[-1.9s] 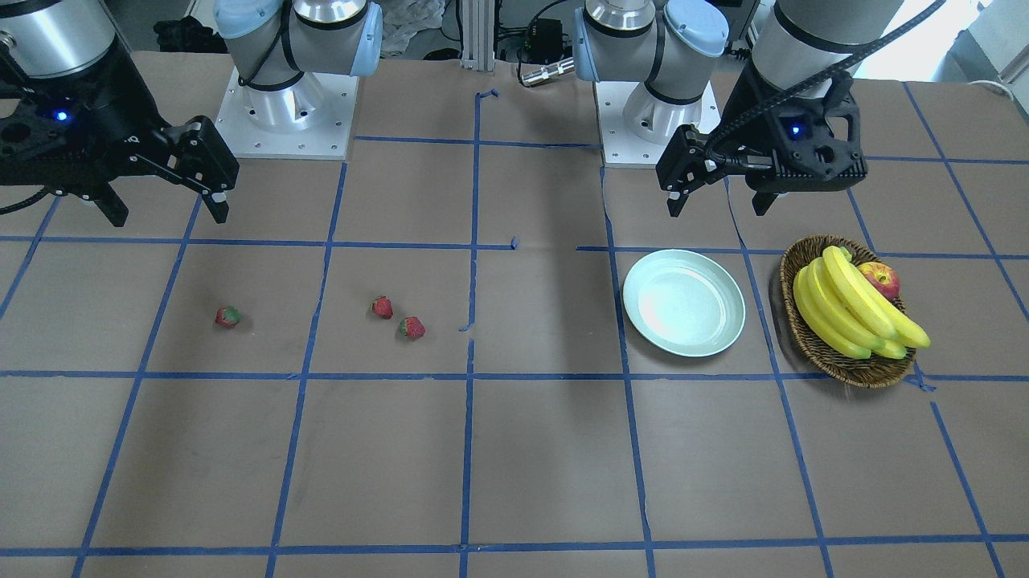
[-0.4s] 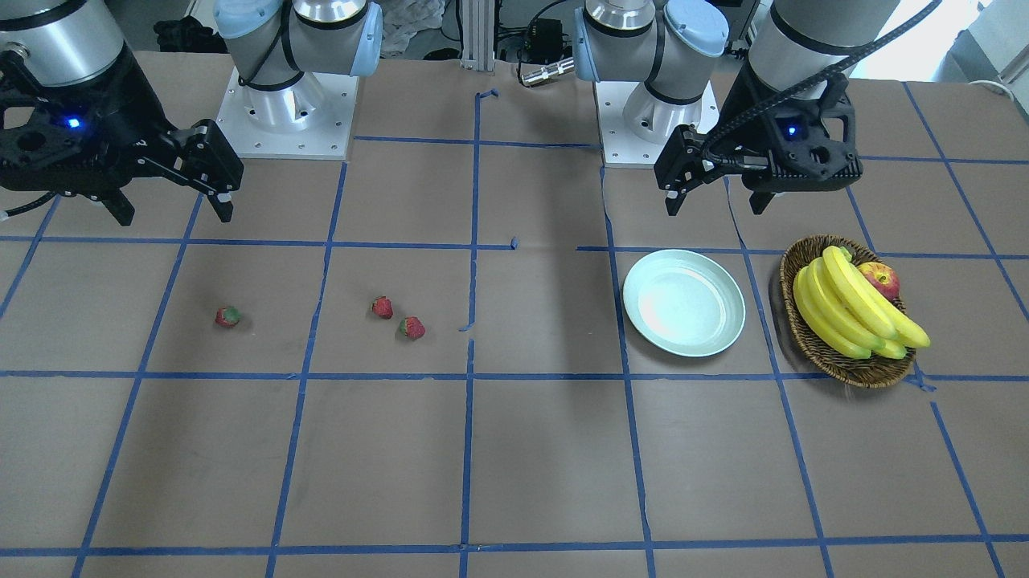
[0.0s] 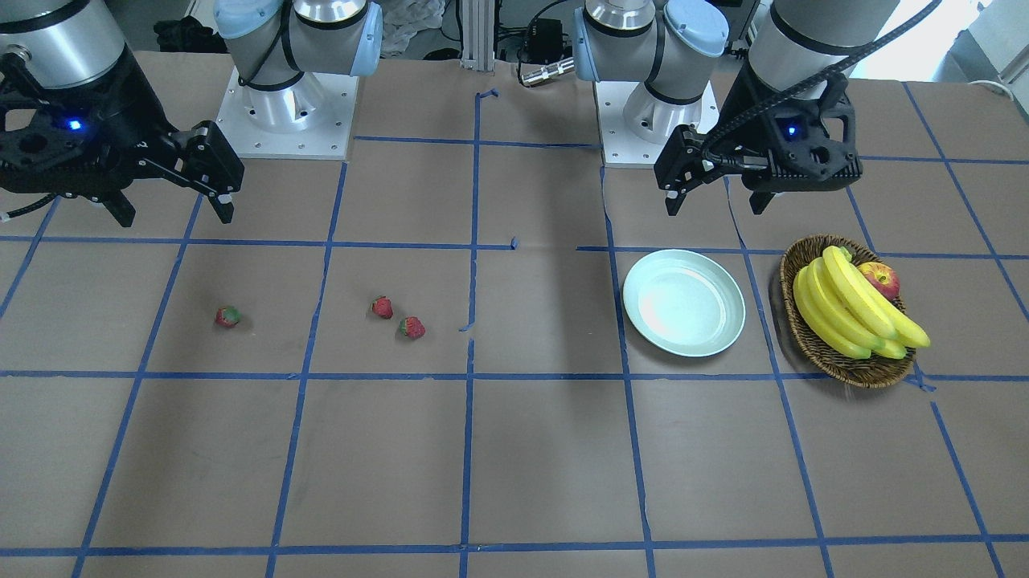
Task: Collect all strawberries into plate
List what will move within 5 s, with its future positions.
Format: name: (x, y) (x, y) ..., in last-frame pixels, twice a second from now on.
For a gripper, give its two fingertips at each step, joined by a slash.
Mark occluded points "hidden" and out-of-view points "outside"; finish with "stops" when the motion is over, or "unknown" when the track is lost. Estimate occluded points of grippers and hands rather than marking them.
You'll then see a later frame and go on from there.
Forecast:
red strawberry: (227, 316) (227, 316) (227, 316) (227, 316) (227, 316) (225, 320) (223, 325) hidden hidden hidden (513, 302)
robot's left gripper: (755, 208)/(677, 210) (754, 208)/(677, 211) (748, 210)/(671, 212) (734, 210)/(658, 211) stops
robot's right gripper: (226, 218)/(134, 221) (229, 257)/(142, 263) (215, 313)/(141, 320) (252, 323)/(191, 331) (251, 312)/(191, 321) (254, 314)/(203, 321) (237, 324)/(214, 327) (297, 339)/(273, 339) (456, 303)/(434, 302) (513, 300)/(493, 298) (512, 307)/(463, 302)

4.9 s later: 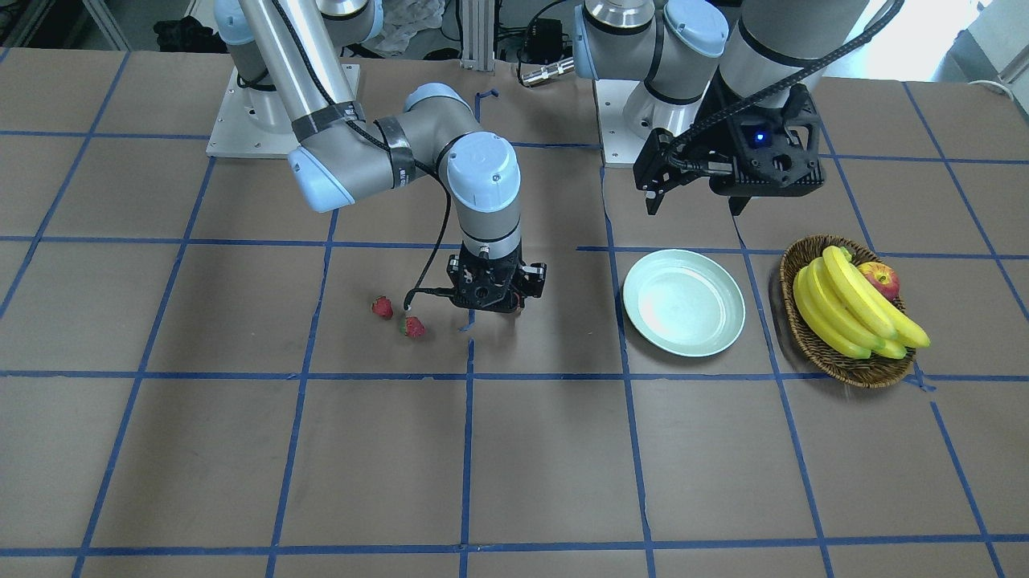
red strawberry: (381, 307) hidden hidden hidden (384, 307) (400, 308) (429, 309) (457, 311) (483, 323) (505, 336) (505, 337)
robot's right gripper: (519, 303)/(480, 298) (450, 316)/(393, 313) (391, 309)/(335, 319) (396, 296)/(343, 310) (402, 299)/(361, 309) (401, 306)/(366, 314) (393, 317)/(374, 321) (446, 319)/(427, 319) (509, 335)/(491, 334) (523, 335)/(476, 334) (465, 332)/(408, 331)

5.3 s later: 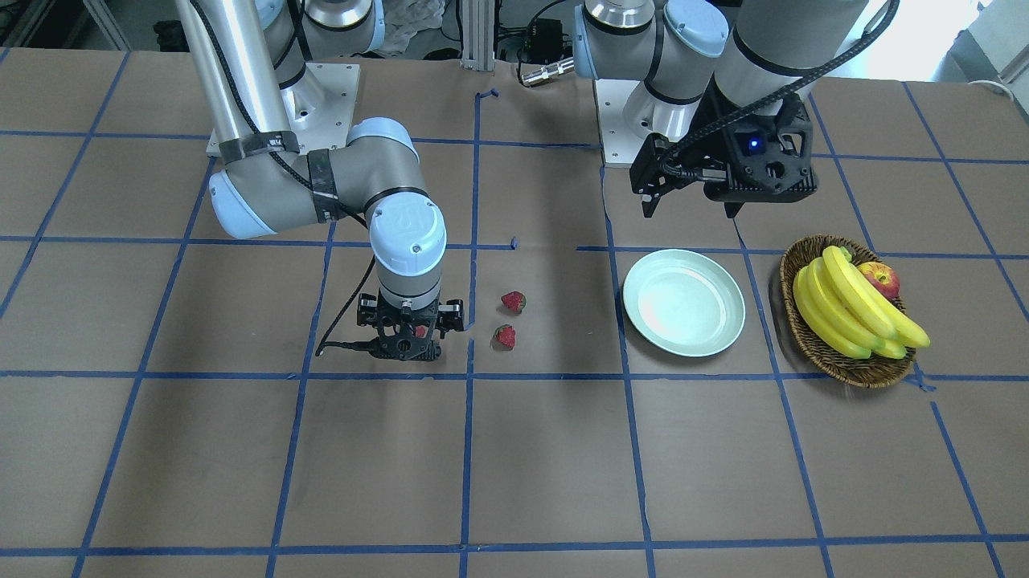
red strawberry: (416, 329) (416, 330) (415, 330) (430, 330) (461, 329) (506, 331) (554, 334) (563, 330) (567, 325) stops
robot's right gripper: (441, 333)/(385, 329) (434, 336)/(386, 333) (430, 334)/(389, 331) (424, 335)/(400, 332) (466, 338)/(443, 333) (544, 324)/(521, 320) (568, 331)/(532, 324) (549, 315)/(493, 308) (419, 262)/(351, 262) (325, 201)/(243, 203) (296, 214)/(211, 209)

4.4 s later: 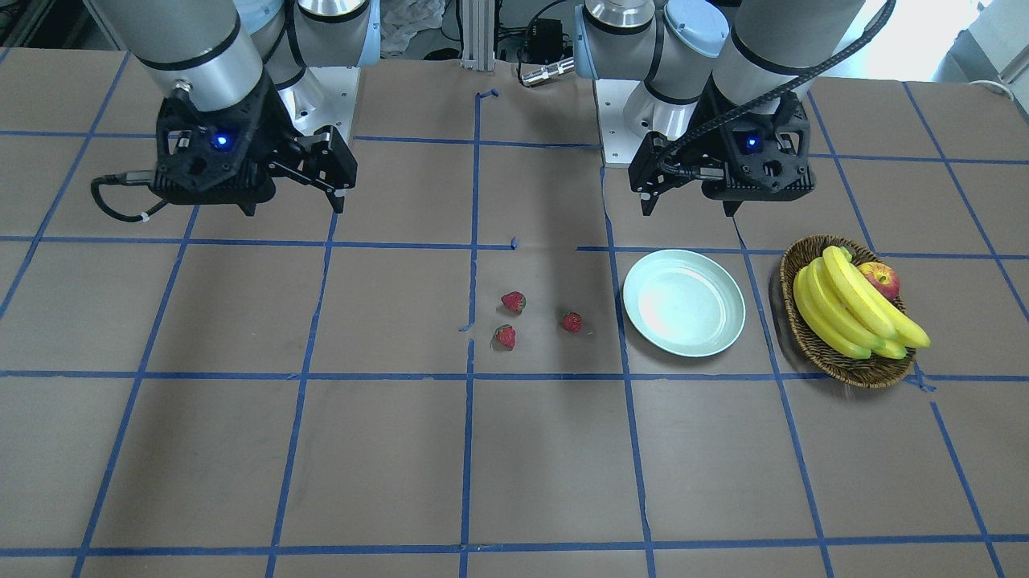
red strawberry: (571, 321) (571, 321) (571, 321) (571, 321) (571, 321) (571, 322) (571, 323) hidden hidden (666, 332) (665, 332)
robot's left gripper: (727, 210)/(652, 211) (726, 209)/(652, 210) (723, 214)/(649, 215) (645, 287)/(582, 286) (618, 316)/(565, 317) (599, 328)/(558, 329) (584, 329)/(565, 330) (607, 334)/(588, 336) (678, 316)/(659, 317) (708, 304)/(664, 304) (654, 314)/(596, 316)
robot's right gripper: (334, 205)/(252, 207) (296, 210)/(210, 206) stops

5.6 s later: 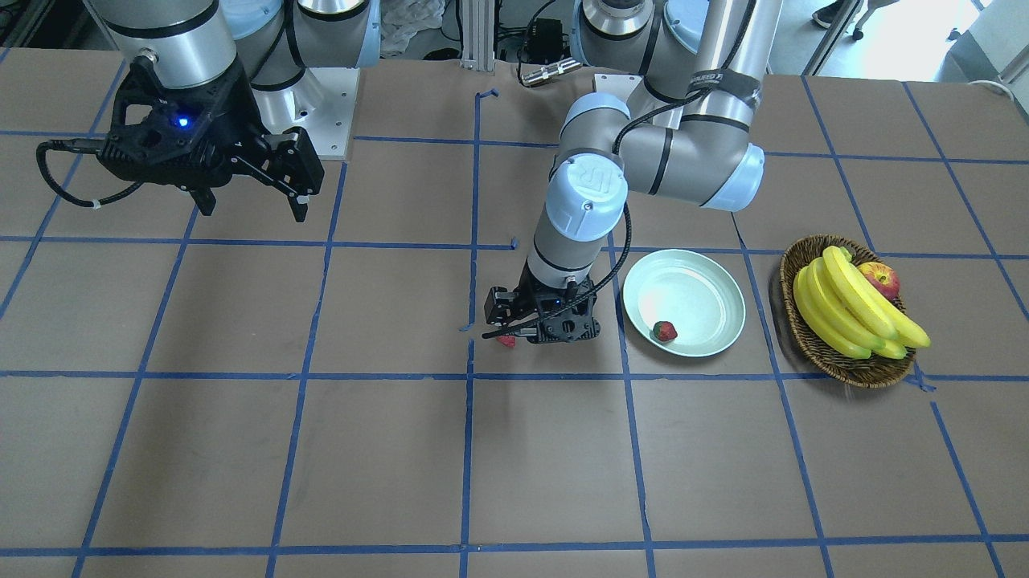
red strawberry: (505, 337) (505, 337) (530, 334) (604, 324) hidden hidden hidden hidden (644, 288) (642, 289) hidden
robot's left gripper: (558, 328)/(505, 334) (536, 340)/(496, 346) (523, 344)/(505, 347) (604, 336)/(585, 339) (680, 302)/(662, 302) (700, 286)/(676, 285) (671, 288)/(615, 292) (571, 286)/(521, 295) (541, 300)/(497, 310) (527, 302)/(504, 308) (556, 311)/(533, 315)

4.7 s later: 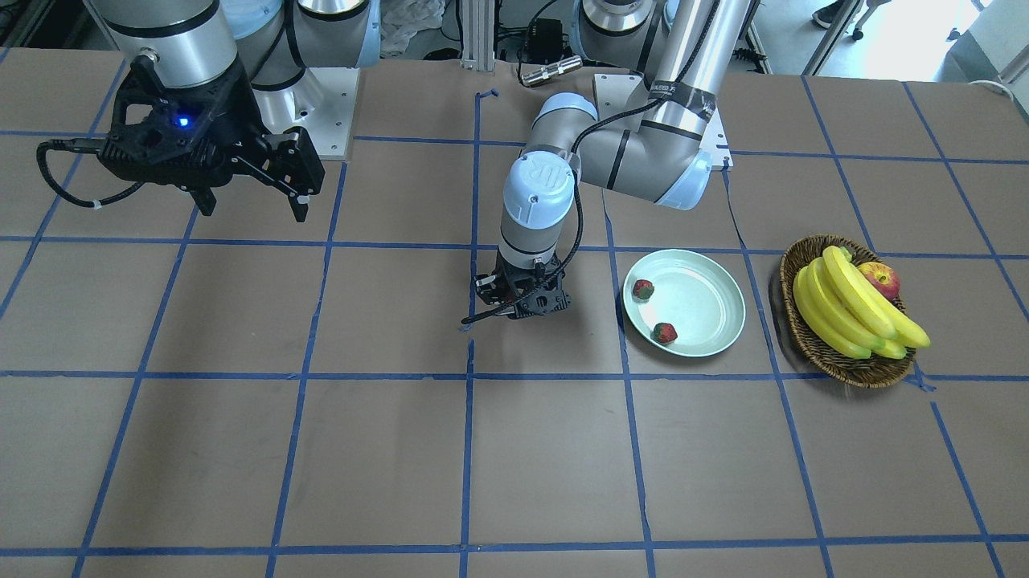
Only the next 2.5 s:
red strawberry: hidden (629, 313) (656, 304) (671, 300) (656, 307) (645, 311)
robot's left gripper: (530, 304)/(509, 309) (601, 314)/(578, 318) (690, 291)/(667, 294) (721, 281)/(670, 286) (712, 243)/(644, 243) (697, 207)/(623, 203)

